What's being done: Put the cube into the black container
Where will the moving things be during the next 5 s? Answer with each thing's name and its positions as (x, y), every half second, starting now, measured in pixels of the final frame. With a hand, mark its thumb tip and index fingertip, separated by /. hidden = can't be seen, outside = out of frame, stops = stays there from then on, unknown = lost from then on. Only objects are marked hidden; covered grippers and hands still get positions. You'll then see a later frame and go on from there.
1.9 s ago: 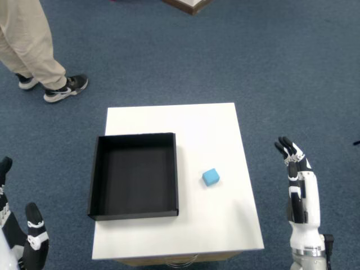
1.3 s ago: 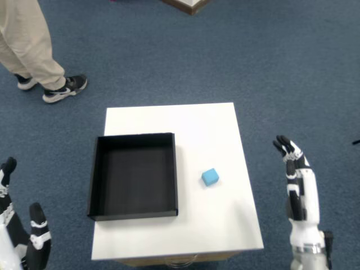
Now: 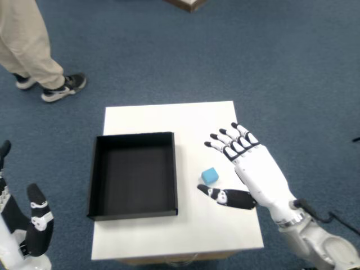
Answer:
hand on the left: (32, 186)/(7, 143) (29, 190)/(6, 146) (26, 186)/(5, 139) (23, 183)/(4, 133) (20, 180)/(3, 127) (23, 193)/(3, 133) (23, 200)/(1, 139) (27, 201)/(0, 142) (32, 200)/(2, 142) (39, 200)/(6, 140) (48, 202)/(14, 140)
hand on the right: (199, 187)/(206, 144) (201, 169)/(214, 131) (198, 171)/(211, 135) (196, 172)/(209, 139) (193, 173)/(206, 143) (195, 188)/(208, 159) (202, 192)/(215, 165) (203, 189)/(219, 166) (202, 187)/(219, 167) (202, 189)/(218, 171) (202, 190)/(218, 172)

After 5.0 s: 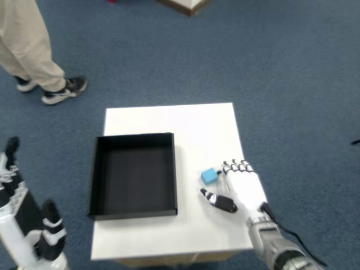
blue cube: (210, 177) (210, 177) (209, 177) (209, 177) (209, 177) (209, 177) (204, 178) (200, 179) stops
hand on the left: (48, 202)/(14, 140) (44, 213)/(11, 143) (43, 215)/(11, 144) (47, 215)/(15, 145) (48, 210)/(15, 141) (49, 209)/(16, 139) (56, 208)/(22, 139) (60, 209)/(26, 141) (60, 212)/(25, 143) (60, 217)/(26, 143) (59, 220)/(29, 143)
hand on the right: (202, 190)/(218, 172) (201, 192)/(218, 174) (199, 188)/(216, 170) (200, 182)/(216, 166) (201, 183)/(218, 169) (202, 187)/(218, 174) (196, 187)/(213, 173) (191, 187)/(208, 172) (195, 187)/(208, 174) (209, 183)/(212, 177) (207, 186)/(211, 174)

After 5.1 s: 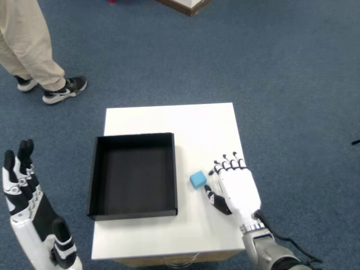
hand on the left: (58, 221)/(29, 142) (51, 222)/(21, 142) (52, 223)/(22, 141) (54, 222)/(24, 140) (56, 215)/(24, 139) (59, 210)/(24, 139) (60, 209)/(25, 140) (63, 208)/(28, 141) (70, 206)/(39, 141) (74, 206)/(45, 142) (75, 207)/(47, 143)
hand on the right: (206, 187)/(210, 173) (195, 191)/(209, 170) (194, 190)/(208, 168) (191, 188)/(205, 164) (186, 188)/(200, 163) (187, 192)/(200, 168) (190, 194)/(204, 171) (194, 195)/(206, 174) (196, 196)/(207, 175) (193, 196)/(205, 176) (189, 197)/(203, 176)

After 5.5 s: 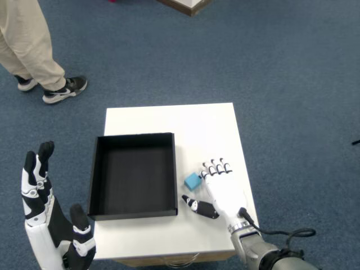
blue cube: (193, 182) (192, 182) (191, 183) (191, 183) (191, 183) (190, 183) (190, 183) (189, 185) (192, 184) (192, 183) (190, 164)
hand on the left: (76, 207)/(49, 145) (82, 208)/(57, 147) (88, 209)/(64, 149) (88, 211)/(64, 151) (94, 217)/(68, 155) (97, 226)/(70, 156) (100, 229)/(71, 156) (96, 230)/(69, 155) (101, 229)/(71, 153) (103, 228)/(72, 155) (85, 231)/(51, 157)
hand on the right: (184, 197)/(200, 177) (183, 195)/(199, 177) (183, 193)/(199, 178) (183, 192)/(199, 178) (183, 193)/(199, 178) (182, 193)/(197, 177) (182, 194)/(196, 178) (183, 193)/(197, 181) (186, 192)/(200, 181) (186, 190)/(201, 179) (183, 173)/(200, 161)

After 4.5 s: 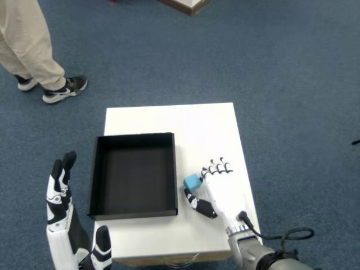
blue cube: (192, 183) (190, 164) (163, 148) (151, 138) (143, 141) (135, 151) (141, 158) (151, 164) (161, 170) (163, 172) (164, 172)
hand on the left: (103, 228)/(72, 155) (85, 231)/(51, 157) (69, 225)/(33, 147) (69, 223)/(34, 144) (77, 226)/(43, 146) (87, 231)/(56, 150) (90, 233)/(58, 153) (91, 234)/(57, 155) (92, 236)/(56, 157) (66, 224)/(31, 160) (35, 208)/(0, 163)
hand on the right: (186, 190)/(201, 179) (183, 173)/(200, 161) (157, 159)/(175, 142) (144, 151)/(164, 133) (137, 154)/(155, 136) (131, 164)/(145, 145) (136, 164)/(148, 144) (144, 161)/(155, 141) (152, 158)/(162, 137) (220, 151)/(218, 130) (302, 143)/(285, 121)

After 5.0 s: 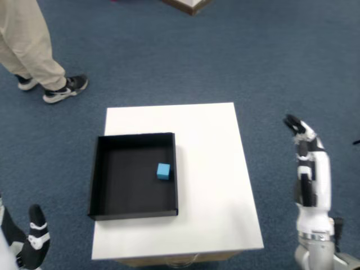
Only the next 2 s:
hand on the left: (35, 208)/(0, 163) (31, 208)/(0, 163) (40, 215)/(7, 159) (48, 217)/(17, 164) (56, 219)/(26, 168)
hand on the right: (302, 143)/(285, 121) (291, 143)/(282, 123) (291, 146)/(277, 122) (292, 158)/(276, 134) (292, 169)/(276, 145)

